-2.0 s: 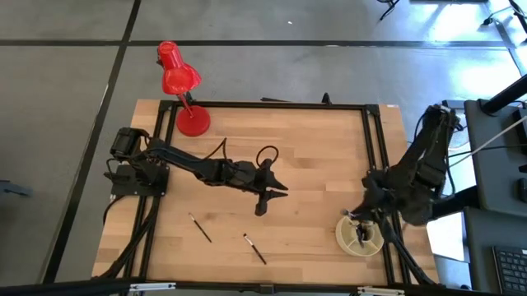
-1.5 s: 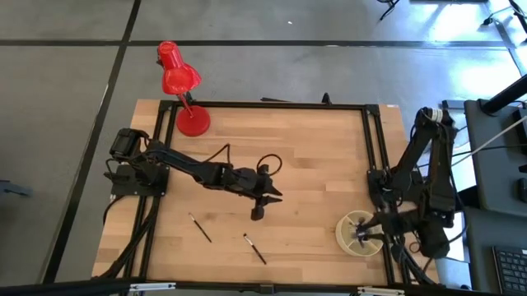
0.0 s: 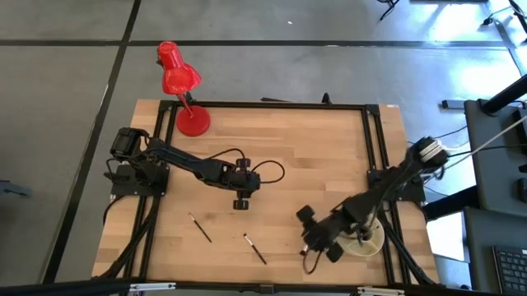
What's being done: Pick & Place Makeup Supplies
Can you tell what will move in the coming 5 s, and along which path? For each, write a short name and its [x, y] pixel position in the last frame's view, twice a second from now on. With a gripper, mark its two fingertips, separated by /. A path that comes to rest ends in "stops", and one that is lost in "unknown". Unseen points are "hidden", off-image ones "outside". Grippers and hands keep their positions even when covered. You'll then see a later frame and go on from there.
thick black makeup brush: [308, 238] hidden hidden [305, 215] [349, 211] [358, 227] [354, 233] [339, 224] [322, 213] [315, 208] [315, 208]
robot's left gripper: [254, 183]/[254, 190] [254, 181]/[253, 188] [253, 181]/[252, 188] [253, 181]/[252, 188] [252, 181]/[253, 188] [252, 184]/[253, 191] [251, 188]/[251, 195] [250, 189]/[250, 196] [279, 195]/[279, 202] [274, 183]/[274, 190] [267, 176]/[269, 184]
robot's right gripper: [309, 246]/[302, 237] [308, 250]/[302, 244] [305, 244]/[303, 242] [301, 214]/[301, 211] [348, 205]/[348, 202] [353, 232]/[352, 229] [359, 240]/[357, 234] [359, 233]/[357, 226] [340, 207]/[340, 201] [313, 193]/[316, 188] [306, 191]/[308, 186]

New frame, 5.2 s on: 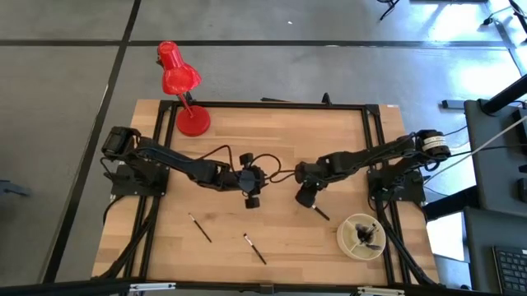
thick black makeup brush: [315, 208] [315, 208] [325, 211] [351, 220] [365, 230] stops
medium black makeup brush: [255, 249] [255, 249] [255, 249] [255, 249] [255, 249] [255, 249] [255, 249] [255, 249] [257, 246] [258, 241] [272, 236]
robot's left gripper: [267, 176]/[268, 183] [263, 176]/[265, 184] [263, 176]/[264, 183] [261, 177]/[263, 184] [259, 179]/[260, 186] [259, 177]/[260, 184] [258, 190]/[258, 198] [249, 221]/[245, 228] [248, 233]/[244, 238] [244, 233]/[244, 234] [267, 220]/[267, 220]
robot's right gripper: [303, 191]/[305, 186] [302, 203]/[304, 199] [301, 196]/[301, 196] [349, 211]/[349, 211] [357, 229]/[356, 229] [361, 244]/[359, 237] [366, 245]/[364, 239] [360, 216]/[358, 208] [347, 214]/[347, 207] [340, 209]/[340, 202] [312, 212]/[314, 207]

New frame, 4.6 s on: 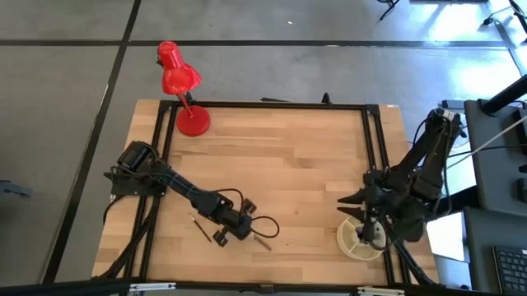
medium black makeup brush: [259, 240] [275, 235] [285, 231] [284, 227] [287, 228] [290, 229] [307, 224] [333, 215] [357, 227] stops
robot's left gripper: [246, 229]/[246, 229] [270, 220]/[270, 220] [274, 215]/[274, 215] [276, 216]/[276, 216] [277, 217]/[277, 217] [281, 217]/[281, 217] [282, 216]/[282, 216] [278, 199]/[276, 202] [269, 206]/[268, 209] [256, 192]/[257, 196] [238, 192]/[238, 196]
robot's right gripper: [336, 207]/[337, 200] [303, 220]/[305, 214] [280, 226]/[280, 222] [276, 225]/[277, 221] [284, 216]/[284, 211] [281, 221]/[282, 217] [280, 222]/[280, 221] [309, 205]/[309, 205] [349, 221]/[349, 221] [359, 238]/[357, 231] [356, 233]/[354, 223]

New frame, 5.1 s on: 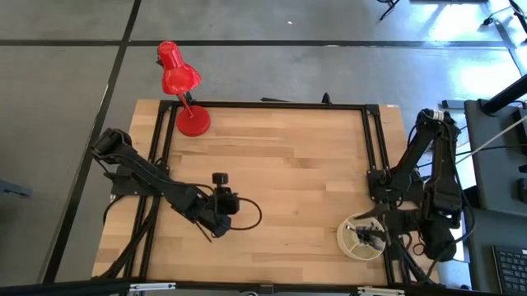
thin black makeup brush: [200, 228] [200, 228] [200, 228] [200, 228] [207, 222] [225, 210] [236, 205] [239, 194] [255, 215] [268, 219] [272, 216]
robot's left gripper: [238, 194]/[238, 198] [214, 211]/[214, 216] [197, 221]/[194, 229] [190, 215]/[188, 221] [192, 218]/[192, 219] [216, 207]/[216, 207] [231, 201]/[231, 201] [232, 187]/[232, 188] [252, 203]/[251, 204] [267, 209]/[267, 209] [270, 209]/[270, 209]
robot's right gripper: [355, 230]/[354, 220] [343, 218]/[343, 208] [336, 219]/[336, 209] [332, 217]/[333, 207] [331, 217]/[332, 207] [331, 218]/[332, 208] [331, 218]/[332, 208] [323, 199]/[326, 190] [295, 208]/[294, 201] [282, 201]/[283, 193] [267, 200]/[268, 192]

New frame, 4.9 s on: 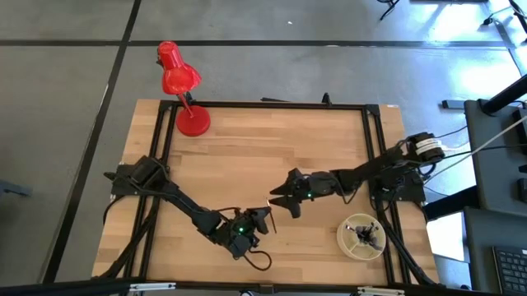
thin black makeup brush: [272, 216] [273, 216] [278, 204] [342, 198] [361, 224] [364, 220] [366, 216] [350, 210] [348, 218] [363, 229] [367, 232]
robot's left gripper: [270, 209]/[270, 209] [272, 208]/[271, 208] [270, 203]/[269, 204] [273, 199]/[274, 203] [270, 197]/[270, 199] [268, 192]/[269, 193] stops
robot's right gripper: [269, 201]/[270, 192] [261, 205]/[262, 199] [267, 197]/[267, 196] [329, 191]/[329, 190] [352, 221]/[351, 220] [356, 235]/[355, 233] [356, 221]/[356, 218] [339, 201]/[339, 201] [333, 225]/[333, 224] [358, 231]/[358, 231] [324, 201]/[323, 200]

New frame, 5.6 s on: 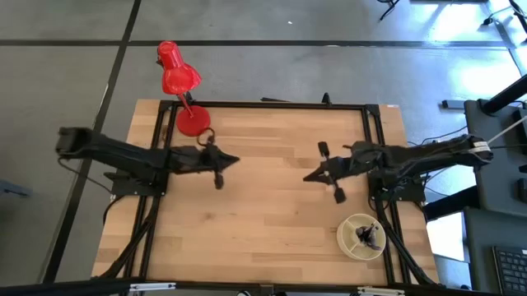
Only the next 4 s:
robot's left gripper: [241, 160]/[241, 160] [222, 153]/[222, 153] [218, 154]/[218, 154] [216, 159]/[216, 159] [219, 165]/[219, 165] [212, 166]/[212, 166] stops
robot's right gripper: [303, 180]/[303, 180] [328, 178]/[328, 177] [331, 181]/[331, 181] [333, 182]/[333, 182] [333, 181]/[333, 181] [333, 182]/[332, 182] [331, 178]/[331, 178] stops

